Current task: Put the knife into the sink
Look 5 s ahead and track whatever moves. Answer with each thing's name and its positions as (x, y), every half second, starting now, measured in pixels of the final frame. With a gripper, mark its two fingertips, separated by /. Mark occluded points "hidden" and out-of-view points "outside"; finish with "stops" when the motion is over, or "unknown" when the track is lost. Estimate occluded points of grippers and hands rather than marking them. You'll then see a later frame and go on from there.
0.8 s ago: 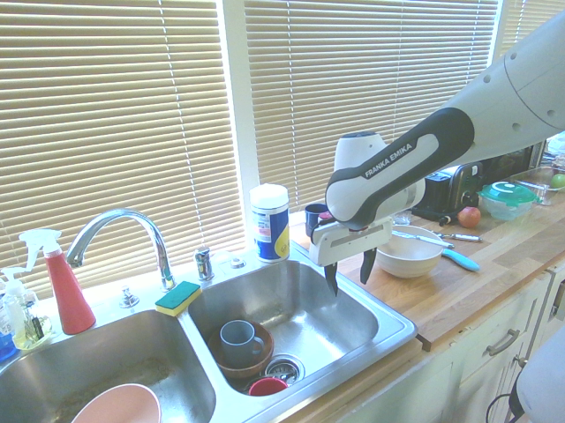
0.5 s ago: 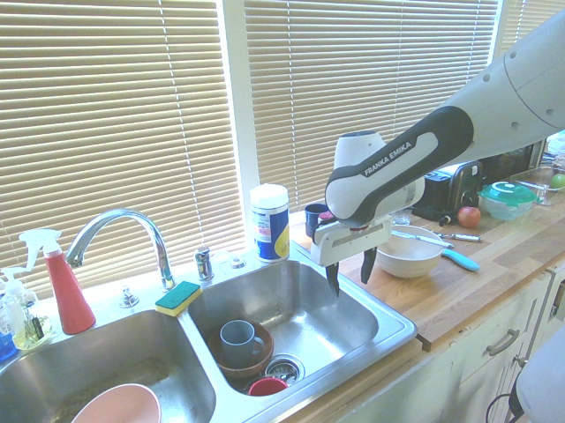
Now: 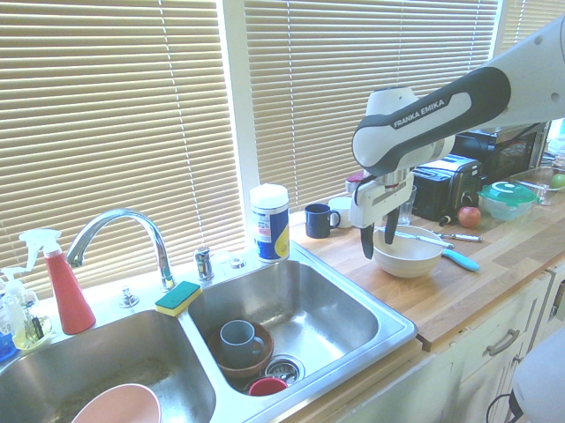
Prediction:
silver table knife: (416, 237) (416, 237) (416, 237) (416, 237) (416, 237) (414, 229) (412, 221) (360, 232) (308, 257) (287, 307) (289, 335)
Franka robot gripper: (370, 259)/(388, 244) (406, 245)/(420, 232) (412, 247)/(425, 233) (417, 249)/(428, 236) (421, 252)/(432, 239) (419, 243)/(426, 235) (417, 235)/(420, 231) (359, 244)/(365, 240) (303, 268)/(312, 263) (285, 316)/(294, 312) (288, 345)/(296, 342)

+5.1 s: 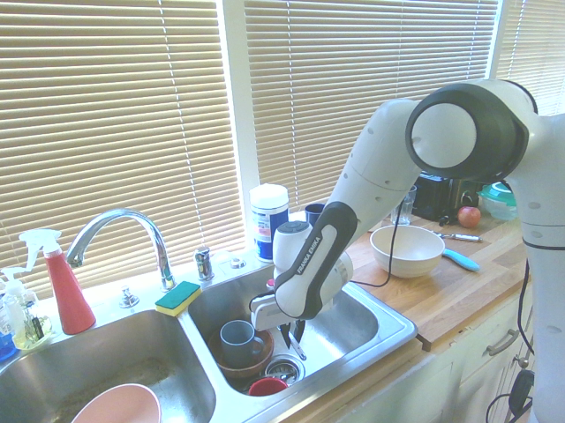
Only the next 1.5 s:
silver table knife: (290, 338) (288, 350) (288, 352) (289, 357)
Franka robot gripper: (289, 348)/(297, 345) (288, 361)/(295, 357) (289, 363)/(297, 360) (282, 361)/(298, 357)

